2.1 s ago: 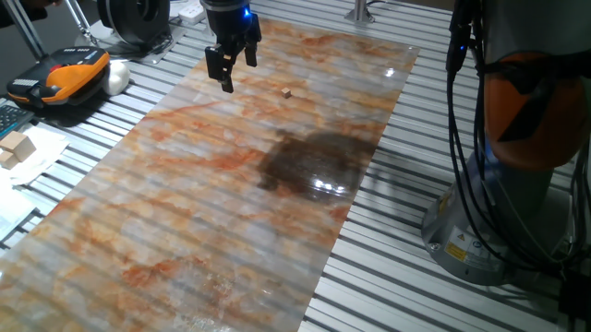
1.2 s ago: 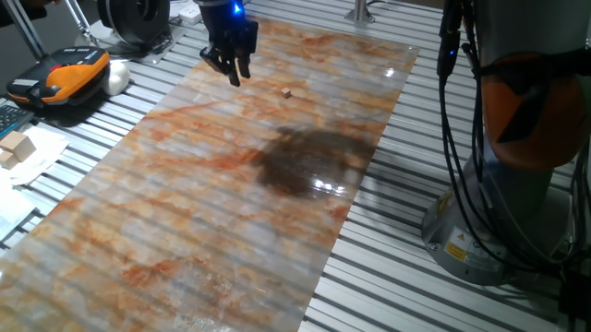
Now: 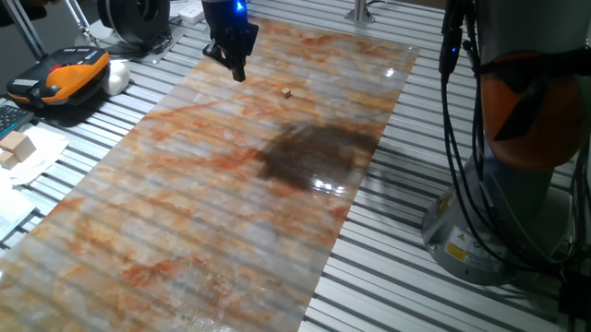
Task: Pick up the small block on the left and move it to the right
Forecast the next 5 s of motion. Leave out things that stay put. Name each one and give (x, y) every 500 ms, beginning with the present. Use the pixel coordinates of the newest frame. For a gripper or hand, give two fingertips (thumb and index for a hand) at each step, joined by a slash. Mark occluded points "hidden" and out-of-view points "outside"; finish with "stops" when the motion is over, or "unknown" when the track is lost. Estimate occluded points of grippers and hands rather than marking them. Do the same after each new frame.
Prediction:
gripper: (240, 78)/(240, 78) (239, 79)/(239, 79) (240, 78)/(240, 78) (240, 76)/(240, 76) (245, 73)/(245, 73) (248, 73)/(248, 73) (253, 68)/(253, 68) (262, 68)/(262, 68) (272, 68)/(272, 68) (279, 71)/(279, 71) (280, 71)/(280, 71)

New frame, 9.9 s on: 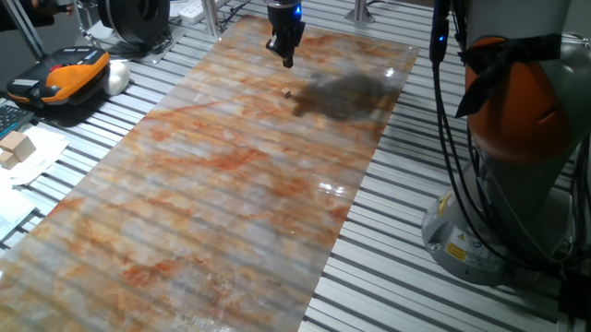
gripper: (288, 65)/(288, 65) (286, 66)/(286, 66) (285, 68)/(285, 68) (283, 66)/(283, 66) (283, 66)/(283, 66) (282, 70)/(282, 70) (282, 71)/(282, 71) (281, 73)/(283, 72) (279, 76)/(285, 71) (279, 79)/(286, 74) (278, 81)/(285, 76)

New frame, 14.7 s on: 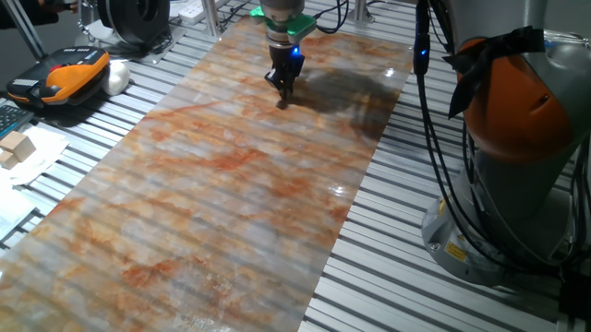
small wooden block: (286, 93) (287, 93) (287, 93) (286, 91) (283, 93) (280, 95) (277, 94) (274, 92) (271, 94) (266, 97) (262, 102)
human hand: (72, 3)/(77, 7) (72, 2)/(77, 7) (72, 2)/(76, 6) (71, 1)/(75, 5) (68, 1)/(73, 5) (66, 1)/(71, 5) (64, 1)/(68, 5) (61, 1)/(66, 4) (58, 1)/(63, 4) (55, 2)/(60, 6) (52, 3)/(56, 8)
gripper: (283, 96)/(287, 92) (282, 98)/(287, 94) (283, 95)/(288, 91) (283, 92)/(288, 89) (280, 92)/(285, 88) (276, 96)/(281, 92) (274, 94)/(279, 91) (272, 95)/(277, 91) (268, 96)/(273, 93) (263, 100)/(268, 96) (259, 106)/(264, 102)

